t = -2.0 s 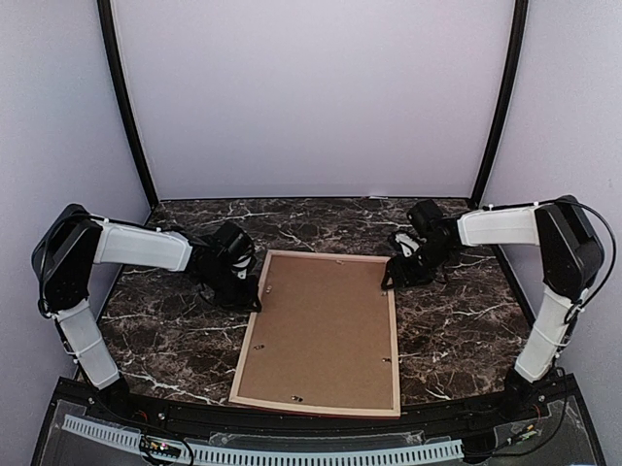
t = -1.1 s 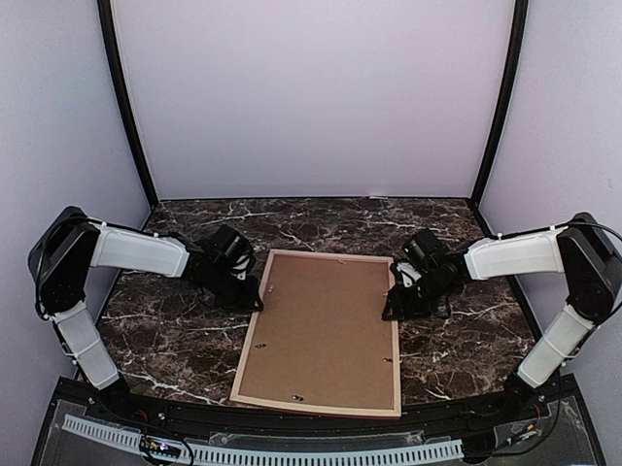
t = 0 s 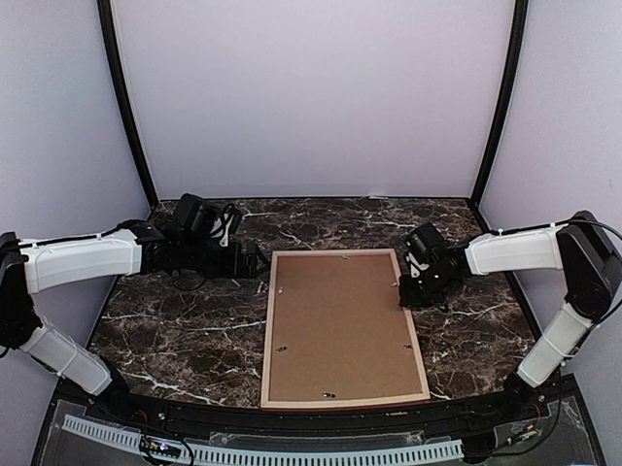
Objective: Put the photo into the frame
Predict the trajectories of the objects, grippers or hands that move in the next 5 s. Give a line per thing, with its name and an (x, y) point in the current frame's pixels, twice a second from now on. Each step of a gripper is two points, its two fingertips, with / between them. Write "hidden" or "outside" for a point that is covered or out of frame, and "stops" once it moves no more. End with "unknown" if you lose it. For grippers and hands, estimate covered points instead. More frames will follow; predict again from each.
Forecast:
robot's left gripper: (236, 268)/(269, 266) (251, 269)/(283, 269) (262, 278)/(288, 282) (272, 286)/(295, 291) (276, 287)/(294, 293) (278, 288)/(291, 292) (279, 288)/(289, 292) (277, 289)/(297, 295) (267, 301)/(295, 311) (271, 328)/(301, 344) (273, 338)/(299, 353)

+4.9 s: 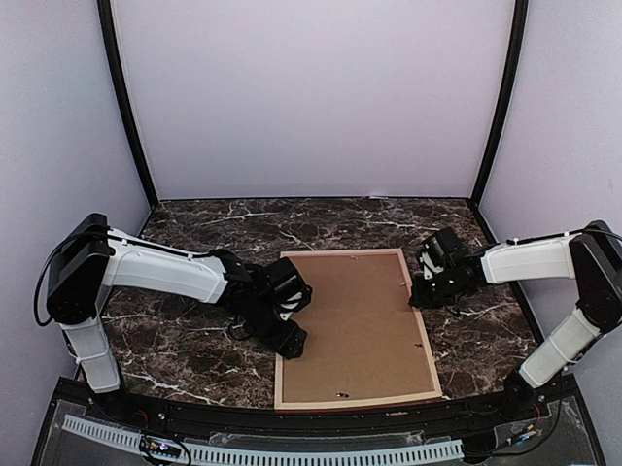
wooden picture frame: (350, 322) (350, 322) (350, 322) (351, 321) (352, 321) (352, 321) (351, 321) (344, 317) (331, 315) (324, 315) (324, 315)
robot's left gripper: (273, 338)/(299, 353) (275, 339)/(296, 350) (277, 341)/(293, 347) (278, 343)/(294, 348) (278, 346)/(293, 351) (277, 347)/(297, 354) (270, 331)/(296, 338) (253, 300)/(284, 306) (237, 278)/(268, 284) (236, 262)/(264, 270) (253, 257)/(273, 267)
robot's right gripper: (412, 301)/(417, 302) (412, 301)/(417, 301) (412, 301)/(417, 301) (412, 301)/(417, 301) (412, 300)/(417, 301) (411, 300)/(416, 300) (411, 300)/(416, 300) (400, 292)/(405, 291) (373, 277)/(377, 275) (357, 275)/(369, 268) (373, 267)/(393, 260)

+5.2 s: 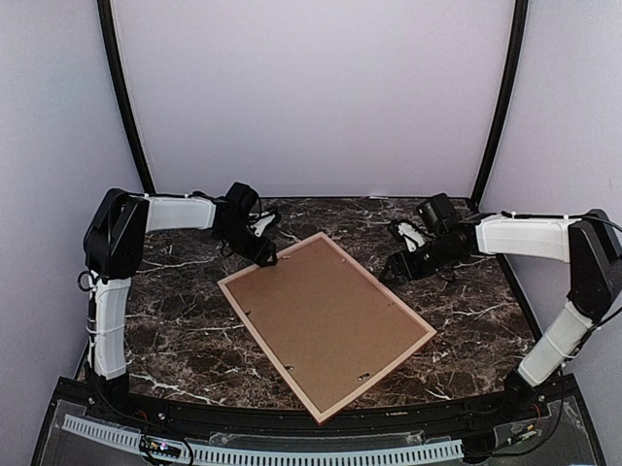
wooden picture frame: (324, 315) (324, 315) (316, 320) (313, 323) (302, 319) (299, 316) (319, 314) (328, 320) stops
robot's left gripper: (259, 255)/(275, 263) (265, 259)/(273, 263) (251, 270)/(259, 272) (239, 279)/(248, 279) (226, 281)/(235, 279) (223, 283)/(235, 280) (230, 303)/(245, 302) (220, 330)/(245, 328) (221, 304)/(255, 306) (220, 299)/(255, 304) (223, 303)/(250, 308)
robot's right gripper: (382, 279)/(402, 273) (390, 286)/(413, 284) (402, 285)/(427, 286) (406, 305)/(432, 310) (394, 317)/(419, 321) (384, 314)/(405, 318) (384, 282)/(409, 286) (392, 285)/(419, 287) (406, 302)/(422, 303) (409, 304)/(417, 305) (410, 304)/(417, 304)

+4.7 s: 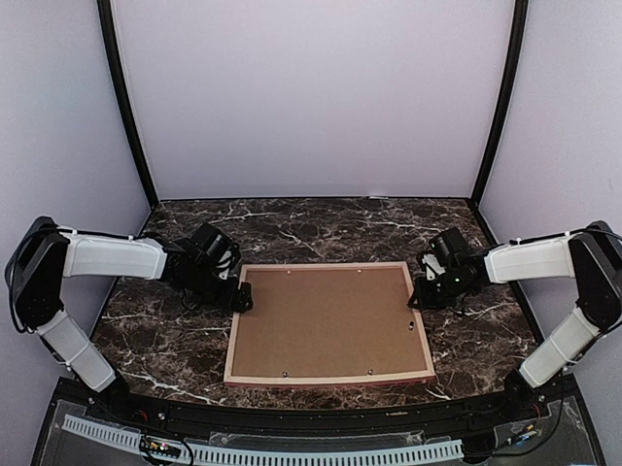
robot's left gripper: (219, 301)/(251, 305) (227, 305)/(251, 310) (229, 304)/(247, 307) (233, 304)/(247, 306) (234, 304)/(244, 306) (228, 304)/(247, 306) (221, 307)/(242, 308) (228, 315)/(242, 315) (235, 318)/(243, 318) stops
robot's right gripper: (410, 304)/(417, 304) (410, 304)/(417, 304) (410, 304)/(416, 304) (410, 304)/(416, 304) (410, 304)/(416, 304) (410, 304)/(416, 304) (411, 304)/(416, 304) (410, 304)/(417, 304) (409, 304)/(418, 304) (406, 303)/(420, 303) (404, 290)/(428, 292)

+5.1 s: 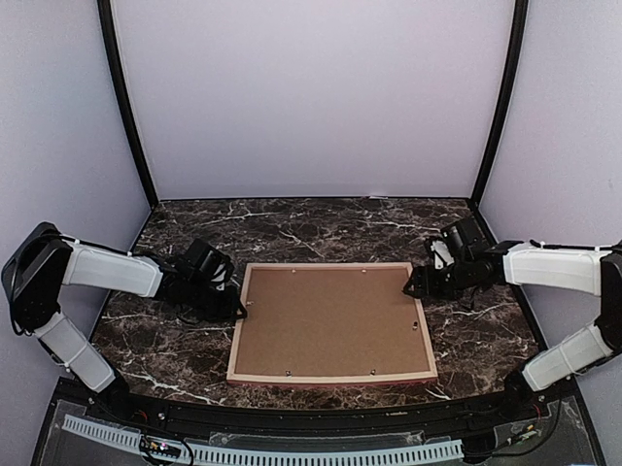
robot's right gripper: (405, 290)/(429, 292) (408, 318)/(433, 321) (410, 323)/(426, 324) stops

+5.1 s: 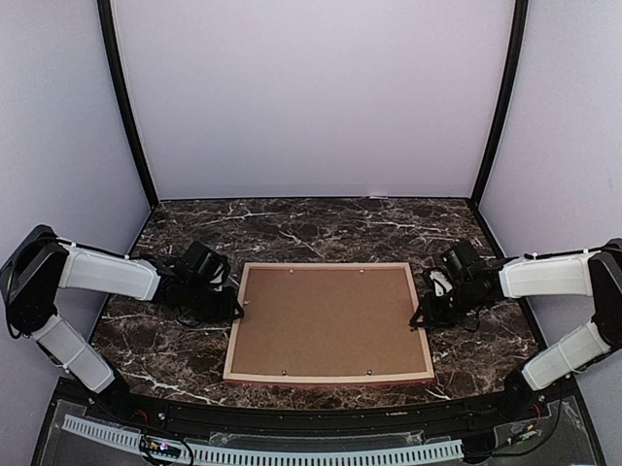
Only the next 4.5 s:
wooden picture frame: (328, 319) (328, 319) (328, 319) (326, 317) (322, 308) (322, 307) (322, 307) (322, 307) (322, 307) (313, 299)
robot's left gripper: (236, 316)/(243, 315) (236, 316)/(243, 315) (236, 316)/(243, 315) (234, 316)/(243, 315) (232, 314)/(242, 313) (229, 311)/(253, 309) (227, 294)/(257, 291) (232, 290)/(261, 288) (254, 300)/(283, 307) (282, 304)/(309, 320)
robot's right gripper: (411, 323)/(422, 324) (413, 324)/(422, 325) (414, 324)/(421, 325) (410, 321)/(419, 322) (404, 303)/(412, 305) (400, 293)/(419, 297) (411, 323)/(430, 326) (412, 329)/(429, 330) (413, 327)/(425, 328) (404, 316)/(412, 317)

